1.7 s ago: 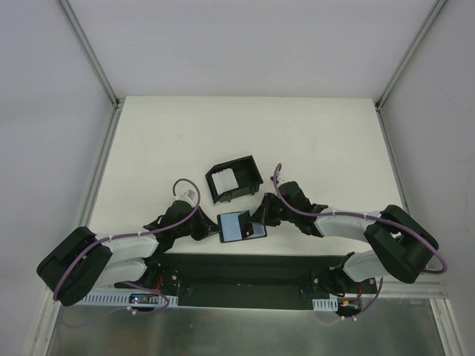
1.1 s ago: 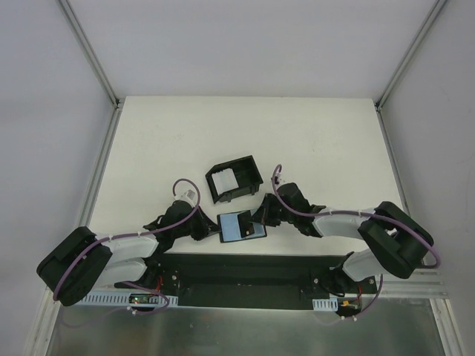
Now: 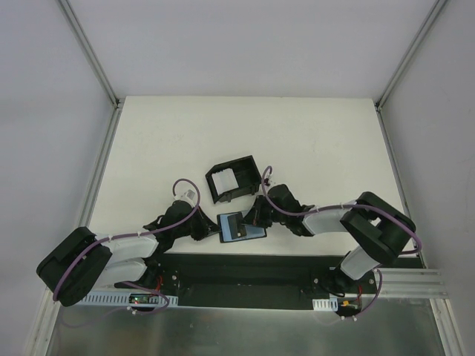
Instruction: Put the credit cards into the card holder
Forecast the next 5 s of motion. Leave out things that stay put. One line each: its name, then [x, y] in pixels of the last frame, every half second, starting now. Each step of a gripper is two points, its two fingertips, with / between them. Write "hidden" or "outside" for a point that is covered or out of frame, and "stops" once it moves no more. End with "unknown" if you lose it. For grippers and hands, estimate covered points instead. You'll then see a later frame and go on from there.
robot's right gripper: [241, 222]/[241, 222] [240, 221]/[245, 222] [236, 223]/[240, 223] [234, 226]/[237, 226] [236, 225]/[244, 224] [234, 235]/[242, 232] [229, 241]/[239, 234] [228, 247]/[238, 238] [232, 238]/[243, 230] [236, 233]/[248, 226] [238, 231]/[248, 225]

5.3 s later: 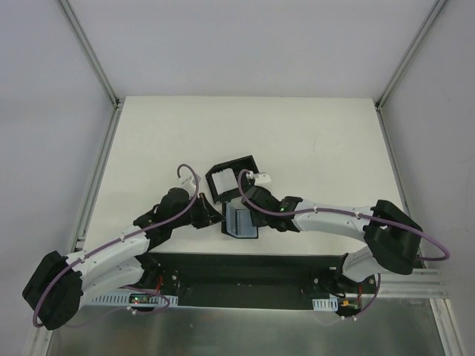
black card holder with blue sleeves: [240, 222] [241, 225] [238, 228] [236, 231] [239, 229] [241, 227] stops
robot's left gripper: [225, 218]/[225, 218] [239, 224]/[239, 224] [215, 234]/[215, 234] [216, 233]/[216, 233] [218, 232]/[218, 232] [219, 230]/[219, 230] stops
robot's right gripper: [253, 218]/[259, 216] [262, 222]/[267, 221] [247, 222]/[252, 221] [242, 228]/[247, 227] [224, 229]/[229, 228] [215, 215]/[221, 214] [224, 166]/[236, 163] [223, 176]/[237, 174] [222, 180]/[236, 180] [223, 179]/[232, 179] [227, 179]/[230, 179]

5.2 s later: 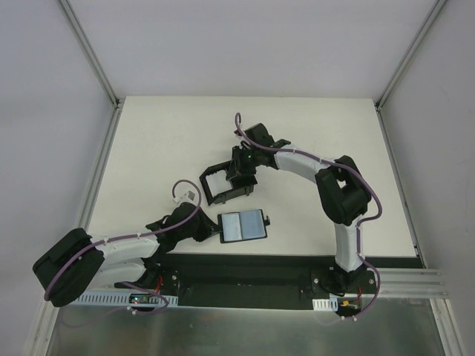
black credit card: [229, 179] [236, 177] [239, 165] [249, 182] [254, 202] [250, 219] [244, 226] [243, 225] [243, 226] [239, 227] [232, 229]
robot's right gripper: [227, 178]/[230, 178] [234, 175]/[234, 175] [241, 163]/[241, 163] [252, 175]/[252, 175] [259, 196]/[259, 196] [250, 216]/[250, 216] [248, 223]/[248, 223] [248, 222]/[248, 222] [247, 223]/[247, 223] [245, 224]/[245, 224] [237, 227]/[241, 227]

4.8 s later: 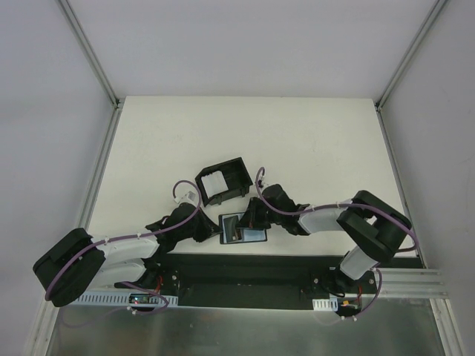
black card holder with blue sleeves: [243, 228] [243, 228] [242, 228] [240, 229] [240, 229] [242, 227] [246, 225] [253, 225] stops
black credit card: [232, 228] [232, 229] [231, 229] [228, 230] [227, 230] [230, 228] [235, 225] [244, 222] hidden hidden hidden
robot's left gripper: [221, 230]/[221, 230] [221, 230]/[221, 230] [221, 230]/[221, 230] [219, 231]/[219, 231] [218, 231]/[218, 231] [219, 231]/[219, 231] [229, 221]/[230, 221] [254, 225]/[257, 224] [253, 230]/[259, 229] [251, 230]/[253, 229] [235, 227]/[244, 226]
robot's right gripper: [236, 226]/[237, 226] [240, 226]/[246, 227] [231, 229]/[237, 230] [246, 218]/[256, 217] [260, 222]/[270, 221] [267, 219]/[267, 219] [268, 222]/[268, 222] [268, 220]/[268, 220] [267, 220]/[267, 220] [257, 220]/[257, 220] [256, 221]/[256, 221]

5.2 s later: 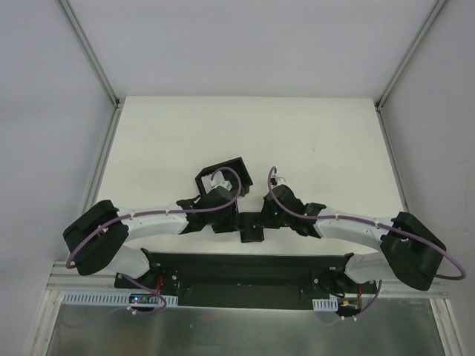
robot's right gripper: [257, 221]/[257, 221] [257, 223]/[257, 223] [254, 219]/[260, 219] [266, 217]/[266, 217] [264, 223]/[264, 223] [260, 223]/[260, 223] [262, 220]/[262, 220] [263, 217]/[263, 217] [264, 222]/[266, 222] [263, 221]/[265, 221] [259, 220]/[262, 220]

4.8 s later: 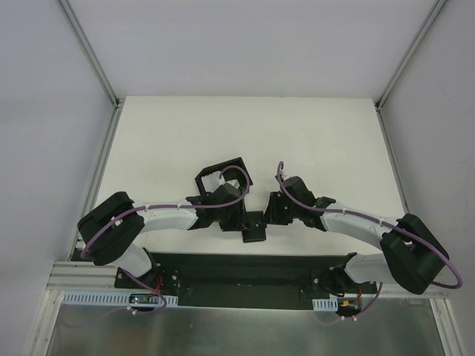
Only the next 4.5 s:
robot's left gripper: [242, 228]/[251, 227] [242, 228]/[251, 227] [242, 228]/[250, 227] [242, 228]/[249, 228] [242, 228]/[249, 227] [242, 228]/[248, 227] [241, 228]/[248, 227] [239, 227]/[246, 226] [239, 227]/[246, 226] [224, 220]/[240, 218]
robot's right gripper: [261, 221]/[264, 221] [258, 220]/[261, 220] [256, 222]/[259, 222] [255, 225]/[257, 224] [255, 225]/[256, 224] [255, 225]/[256, 225] [255, 225]/[256, 225] [254, 225]/[256, 225] [252, 224]/[254, 224] [248, 222]/[255, 221]

